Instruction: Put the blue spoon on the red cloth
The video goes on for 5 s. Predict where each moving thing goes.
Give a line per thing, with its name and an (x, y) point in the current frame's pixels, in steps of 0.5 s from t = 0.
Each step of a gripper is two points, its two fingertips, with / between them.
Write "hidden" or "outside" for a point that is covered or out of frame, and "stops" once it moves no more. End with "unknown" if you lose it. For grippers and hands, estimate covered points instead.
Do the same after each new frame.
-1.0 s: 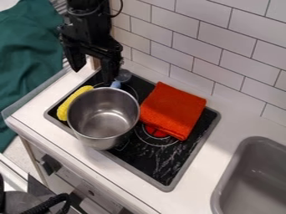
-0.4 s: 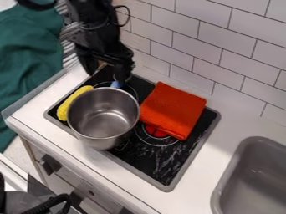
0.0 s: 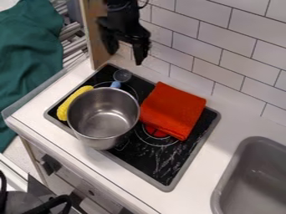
blue-handled spoon: (117, 84) (117, 84) (117, 84) (116, 84) (115, 84) (119, 76) (125, 62) (140, 76) (155, 91) (167, 103) (169, 108)
black robot gripper: (112, 54)/(139, 64) (118, 58)/(141, 69) (113, 66)/(136, 76) (112, 72)/(135, 82) (113, 74)/(134, 83) (118, 65)/(136, 73) (124, 50)/(143, 59) (139, 64)/(158, 73) (154, 78)/(173, 87) (167, 90)/(185, 100) (168, 96)/(186, 105)

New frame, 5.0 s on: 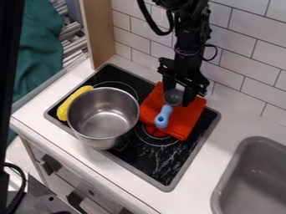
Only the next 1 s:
blue-handled spoon: (169, 108) (169, 112) (170, 115)
black robot gripper: (168, 96)/(186, 105) (159, 89)/(182, 102) (149, 82)/(178, 98)

